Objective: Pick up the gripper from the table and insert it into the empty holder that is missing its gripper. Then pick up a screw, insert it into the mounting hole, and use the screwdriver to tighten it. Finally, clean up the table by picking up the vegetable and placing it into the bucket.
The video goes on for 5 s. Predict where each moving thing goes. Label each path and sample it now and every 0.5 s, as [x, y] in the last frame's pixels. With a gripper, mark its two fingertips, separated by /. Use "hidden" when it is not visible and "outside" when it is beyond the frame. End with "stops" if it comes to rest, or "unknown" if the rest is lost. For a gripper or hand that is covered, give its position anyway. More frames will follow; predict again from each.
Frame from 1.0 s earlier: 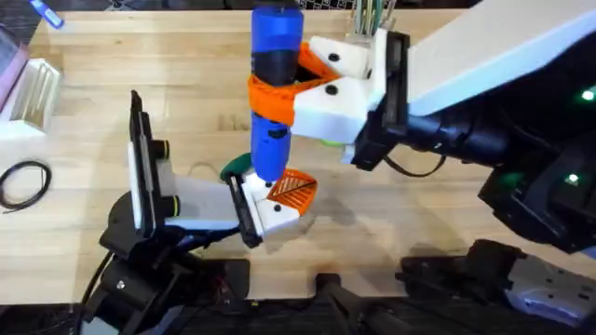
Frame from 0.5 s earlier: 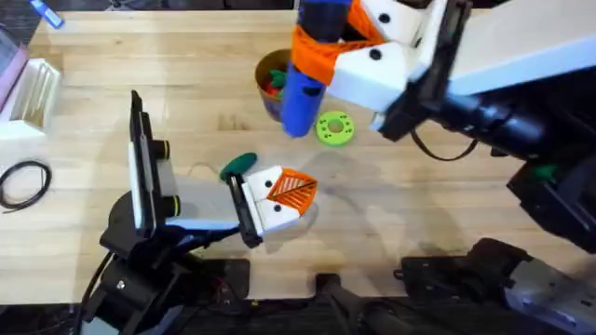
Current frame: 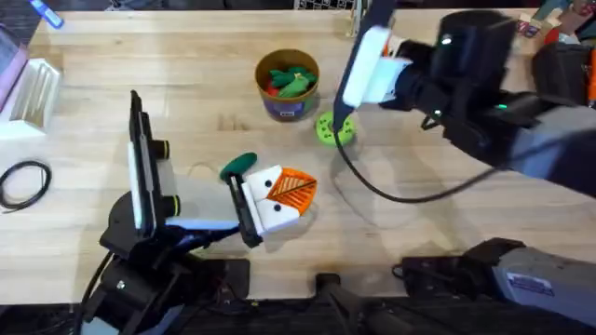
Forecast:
dark green toy cucumber: [238, 167] hidden hidden hidden hidden hidden hidden [237, 169] hidden hidden [281, 79]
left gripper: [316, 181]/[317, 183] [311, 170]/[321, 190] [306, 159]/[325, 196] [301, 149]/[329, 202] [270, 148]/[305, 193] [238, 147]/[281, 184] [221, 149]/[264, 180] [229, 158]/[253, 176] [243, 108]/[256, 117] [271, 72]/[284, 80] [250, 61]/[302, 72]
right gripper: [371, 63]/[382, 49] [368, 68]/[388, 45] [366, 72]/[394, 41] [363, 76]/[399, 37] [360, 76]/[398, 35] [356, 75]/[397, 32] [354, 74]/[397, 31] [354, 74]/[397, 31] [354, 74]/[397, 31] [354, 74]/[397, 31] [353, 75]/[396, 38]

